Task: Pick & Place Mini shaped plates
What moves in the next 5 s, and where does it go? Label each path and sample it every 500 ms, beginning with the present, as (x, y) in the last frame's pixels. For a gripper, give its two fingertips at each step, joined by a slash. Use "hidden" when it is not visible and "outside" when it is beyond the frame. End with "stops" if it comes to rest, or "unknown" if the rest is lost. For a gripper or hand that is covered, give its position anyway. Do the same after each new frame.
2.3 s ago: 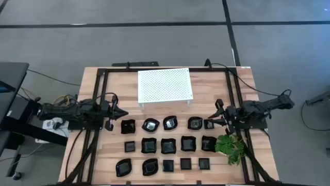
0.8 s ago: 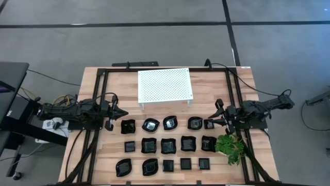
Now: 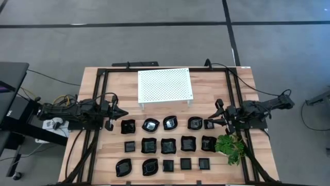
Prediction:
black wavy square plate: (128, 127) (128, 127) (128, 127) (128, 127) (128, 127) (128, 127) (128, 127) (128, 127) (128, 126) (128, 126) (131, 120)
robot's left gripper: (128, 113)/(128, 114) (128, 113)/(128, 114) (128, 113)/(128, 114) (128, 113)/(128, 114) (128, 113)/(128, 114) (127, 111)/(127, 111) (131, 102)/(131, 107) (139, 115)/(139, 120) (127, 131)/(128, 135) (128, 130)/(128, 134) (128, 132)/(128, 132)
robot's right gripper: (209, 121)/(208, 118) (209, 121)/(208, 118) (209, 121)/(208, 118) (209, 121)/(208, 118) (209, 121)/(208, 118) (209, 121)/(208, 118) (211, 119)/(210, 116) (209, 116)/(208, 110) (207, 106)/(208, 96) (203, 103)/(204, 93) (196, 106)/(197, 96)

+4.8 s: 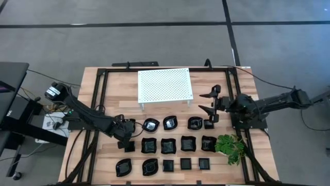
black wavy square plate: (128, 126) (136, 112) (143, 97) (143, 83) (146, 84) stops
robot's left gripper: (128, 131)/(128, 133) (132, 132)/(132, 132) (144, 109)/(144, 109) (144, 89)/(144, 89) (144, 92)/(144, 93) (147, 89)/(147, 92) (148, 110)/(149, 114) (150, 150)/(150, 154) (150, 151)/(151, 155) (149, 151)/(150, 154) (149, 150)/(149, 150)
robot's right gripper: (198, 105)/(199, 95) (194, 106)/(195, 97) (190, 107)/(191, 98) (188, 108)/(189, 99) (188, 108)/(189, 99) (188, 108)/(189, 99) (188, 108)/(189, 99) (188, 108)/(189, 99) (188, 108)/(189, 99) (188, 109)/(189, 100) (188, 112)/(189, 103)

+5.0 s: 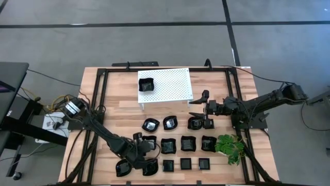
black wavy square plate: (149, 143) (152, 122) (149, 100) (147, 82) (146, 82) (146, 84) stops
robot's left gripper: (149, 150)/(149, 150) (153, 128)/(153, 128) (152, 92)/(152, 92) (148, 89)/(148, 89) (147, 88)/(147, 89) (148, 89)/(149, 92) (155, 124)/(155, 127) (168, 148)/(168, 151) (166, 154)/(166, 159) stops

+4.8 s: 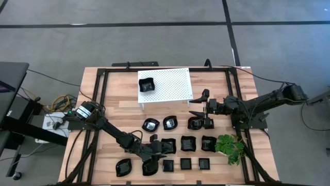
black wavy square plate: (169, 146) (168, 146) (169, 146) (170, 147) (171, 143) (163, 109) (149, 84) (145, 85) stops
robot's left gripper: (166, 152)/(166, 157) (165, 152)/(165, 157) (165, 152)/(165, 156) (166, 154)/(166, 154) (168, 151)/(167, 151) (161, 118)/(161, 118) (148, 92)/(148, 92) (145, 93)/(145, 93) (145, 90)/(145, 93) (151, 101)/(152, 105) (155, 132)/(155, 136)

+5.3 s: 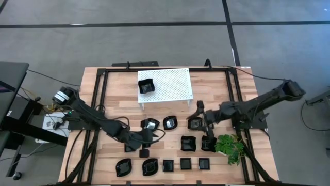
black wavy square plate: (188, 144) (188, 144) (188, 144) (188, 143) (184, 142) (178, 140) (177, 137) (177, 135) (178, 135) (176, 137) (171, 139)
robot's left gripper: (158, 137)/(158, 141) (159, 137)/(159, 141) (159, 137)/(159, 140) (160, 137)/(160, 140) (162, 137)/(162, 141) (167, 143)/(167, 147) (168, 142)/(167, 149) (168, 142)/(167, 148) (168, 141)/(168, 147) (168, 141)/(168, 147) (168, 145)/(168, 151)
robot's right gripper: (189, 129)/(186, 120) (184, 147)/(182, 140) (190, 153)/(190, 146) (192, 152)/(191, 146) (188, 149)/(187, 149) (174, 147)/(174, 147) (178, 151)/(178, 147) (177, 154)/(176, 146) (179, 146)/(179, 139) (180, 143)/(180, 142) (176, 145)/(176, 145)

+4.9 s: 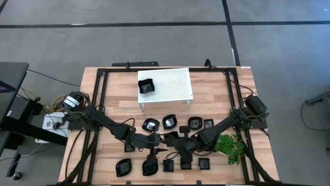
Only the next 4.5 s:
black wavy square plate: (172, 139) (170, 139) (169, 140) (169, 140) (169, 142) (165, 122) (157, 105) (148, 87) stops
robot's left gripper: (168, 144)/(168, 150) (171, 144)/(171, 149) (170, 144)/(170, 148) (168, 146)/(168, 147) (167, 150)/(167, 150) (166, 137)/(165, 137) (150, 94)/(150, 94) (147, 94)/(147, 94) (146, 90)/(146, 91) (153, 87)/(154, 90)
robot's right gripper: (177, 145)/(177, 145) (175, 145)/(175, 145) (175, 144)/(175, 144) (173, 145)/(173, 145) (172, 147)/(172, 143) (192, 136)/(191, 131) (196, 126)/(196, 122) (194, 127)/(194, 123) (192, 125)/(192, 121) (190, 121)/(190, 117)

